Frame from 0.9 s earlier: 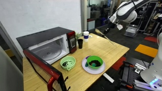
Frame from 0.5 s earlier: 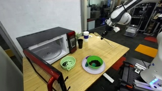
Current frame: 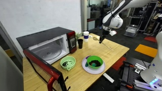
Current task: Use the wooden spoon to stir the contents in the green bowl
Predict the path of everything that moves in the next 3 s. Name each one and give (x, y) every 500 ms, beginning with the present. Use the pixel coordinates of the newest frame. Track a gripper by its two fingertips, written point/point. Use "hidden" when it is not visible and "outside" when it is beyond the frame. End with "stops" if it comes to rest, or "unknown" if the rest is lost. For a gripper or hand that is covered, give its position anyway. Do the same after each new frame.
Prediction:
wooden spoon: (103, 43) (103, 46) (102, 49) stops
gripper: (101, 43)/(100, 43) (102, 46)/(101, 46) (101, 48)/(100, 49) (101, 47)/(99, 50) (101, 46)/(99, 50) (101, 45)/(100, 51) (99, 47)/(99, 52)

